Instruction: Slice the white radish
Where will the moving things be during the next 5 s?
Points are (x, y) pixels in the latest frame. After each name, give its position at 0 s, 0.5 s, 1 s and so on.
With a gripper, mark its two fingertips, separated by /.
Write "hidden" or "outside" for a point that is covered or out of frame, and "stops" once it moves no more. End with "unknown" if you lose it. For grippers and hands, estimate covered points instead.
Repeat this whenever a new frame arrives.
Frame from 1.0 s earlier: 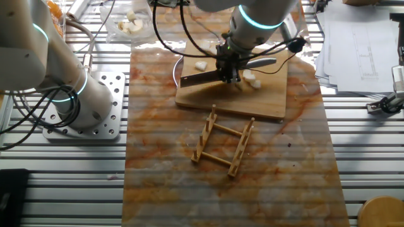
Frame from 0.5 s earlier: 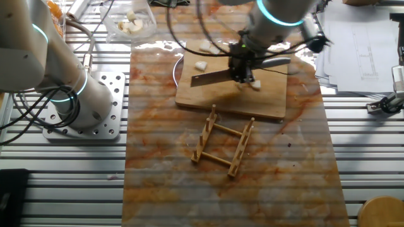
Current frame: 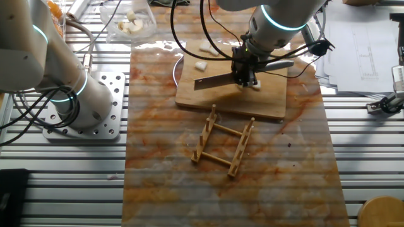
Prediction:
steel cleaver: (241, 75) (241, 78) (232, 81) (240, 80) (249, 79) (258, 79) (249, 91) (245, 96) (244, 97) (242, 100) (239, 106)
gripper: (233, 82)/(233, 82) (233, 84)/(233, 84) (226, 87)/(226, 87) (221, 78)/(221, 79) (239, 79)/(239, 79) (248, 85)/(248, 85) (238, 98)/(238, 98) (236, 101)/(236, 101) (236, 103)/(236, 103) (235, 103)/(235, 103) (232, 110)/(232, 110)

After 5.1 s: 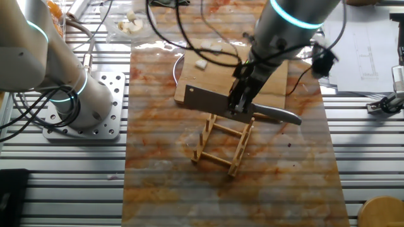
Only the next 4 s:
steel cleaver: (239, 107) (240, 113) (241, 117) (241, 120) (239, 123) (236, 124) stops
gripper: (229, 113)/(229, 113) (230, 117)/(230, 118) (231, 122)/(231, 123) (232, 126)/(232, 126) (230, 129)/(230, 129) (230, 128)/(230, 131) (232, 117)/(231, 129) (229, 98)/(228, 110) (224, 80)/(224, 80)

